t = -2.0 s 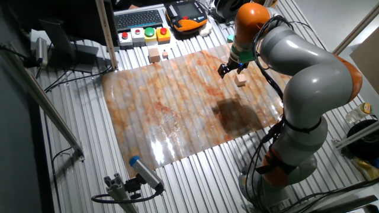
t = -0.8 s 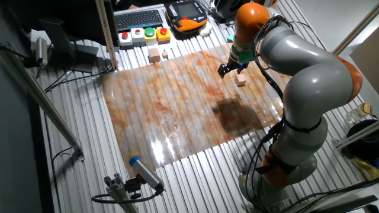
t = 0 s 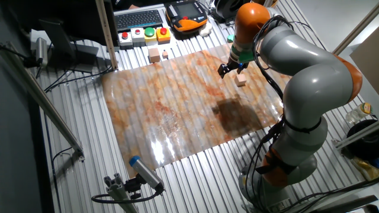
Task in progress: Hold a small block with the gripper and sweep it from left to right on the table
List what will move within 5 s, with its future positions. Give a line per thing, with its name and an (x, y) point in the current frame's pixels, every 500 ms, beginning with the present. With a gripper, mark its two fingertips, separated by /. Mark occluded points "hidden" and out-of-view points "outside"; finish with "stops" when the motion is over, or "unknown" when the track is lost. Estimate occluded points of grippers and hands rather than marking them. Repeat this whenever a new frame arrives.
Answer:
gripper: (222, 76)/(237, 73) (222, 76)/(237, 73) (225, 76)/(233, 76) (228, 76)/(230, 76) stops

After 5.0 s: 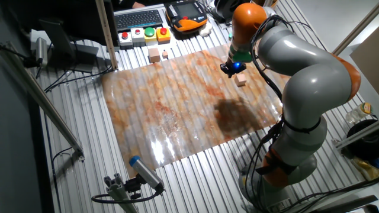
gripper: (229, 76)/(229, 76) (229, 76)/(229, 76) (229, 76)/(229, 76) (229, 76)/(229, 76) (234, 72)/(234, 72) (244, 72)/(244, 72) (252, 72)/(252, 72) (260, 70)/(260, 70) stops

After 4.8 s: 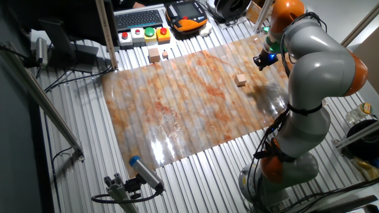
gripper: (259, 69)/(259, 69) (258, 69)/(258, 69) (258, 69)/(258, 69) (257, 69)/(257, 69) (257, 69)/(257, 69) (257, 69)/(257, 69) (257, 69)/(257, 69) (251, 70)/(255, 70) (244, 72)/(253, 71) (242, 73)/(250, 72) (242, 73)/(250, 72)

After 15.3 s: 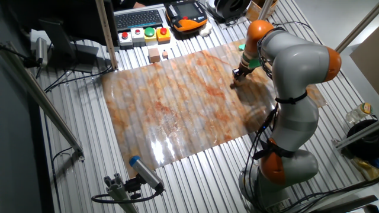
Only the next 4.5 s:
small wooden block: (239, 80) (238, 80) (237, 79) (236, 80) (235, 80) (234, 80) (233, 81) (231, 81) stops
gripper: (235, 79)/(242, 76) (234, 78)/(240, 76) (233, 78)/(239, 76) (232, 78)/(238, 76) (231, 79)/(238, 77) (230, 79)/(237, 77) (229, 79)/(236, 78) (227, 80)/(234, 78) (226, 80)/(233, 79) (224, 81)/(231, 80)

